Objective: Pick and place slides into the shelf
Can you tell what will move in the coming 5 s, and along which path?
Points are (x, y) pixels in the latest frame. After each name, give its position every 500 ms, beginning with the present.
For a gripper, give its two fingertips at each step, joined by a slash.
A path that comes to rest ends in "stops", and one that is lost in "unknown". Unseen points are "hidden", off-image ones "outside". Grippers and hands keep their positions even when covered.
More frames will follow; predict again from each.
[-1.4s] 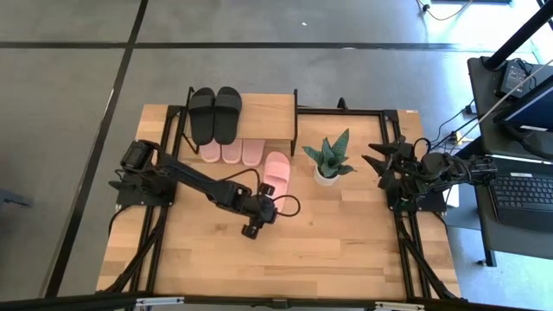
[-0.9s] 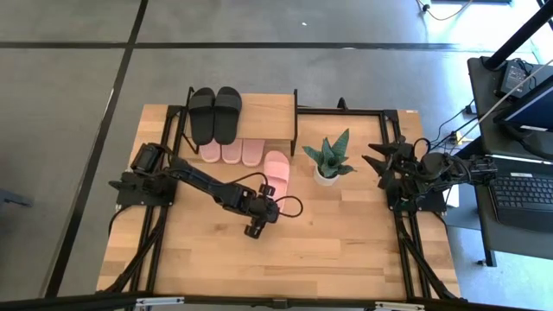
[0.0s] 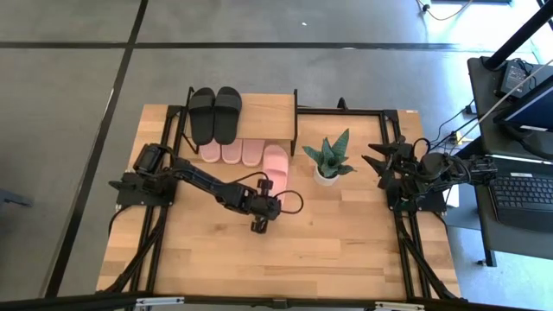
pink slide sandal: (274, 176) (276, 166) (277, 156) (279, 145) (280, 138) stops
robot's left gripper: (274, 208)/(274, 209) (278, 200)/(278, 200) (278, 191)/(278, 191) (278, 178)/(278, 178) (279, 167)/(279, 167) (279, 165)/(278, 166) (279, 163)/(279, 168) (279, 162)/(279, 169) (284, 182)/(284, 189) (280, 170)/(282, 177) (280, 172)/(282, 179)

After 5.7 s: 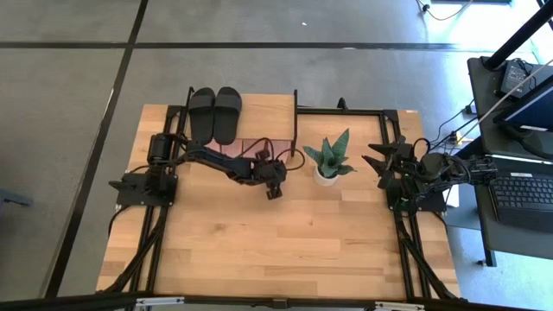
robot's left gripper: (278, 169)/(280, 175) (269, 176)/(271, 183) (258, 154)/(260, 162) (221, 143)/(224, 149) (201, 137)/(203, 142) (188, 124)/(193, 129) (188, 125)/(193, 129) (187, 125)/(192, 129) (187, 126)/(192, 130) (181, 119)/(188, 122) (160, 105)/(169, 106)
robot's right gripper: (364, 156)/(368, 146) (364, 156)/(368, 146) (364, 156)/(369, 145) (364, 160)/(367, 150) (368, 147)/(375, 138) (377, 130)/(387, 125) (377, 121)/(387, 118) (383, 116)/(394, 114) stops

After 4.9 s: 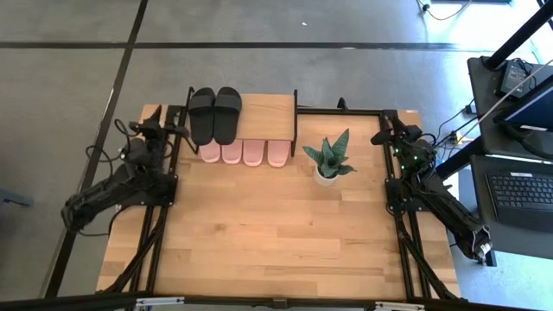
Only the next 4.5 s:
robot's left gripper: (164, 107)/(172, 108) (159, 107)/(167, 108) (154, 112)/(161, 111) (144, 107)/(151, 106) stops

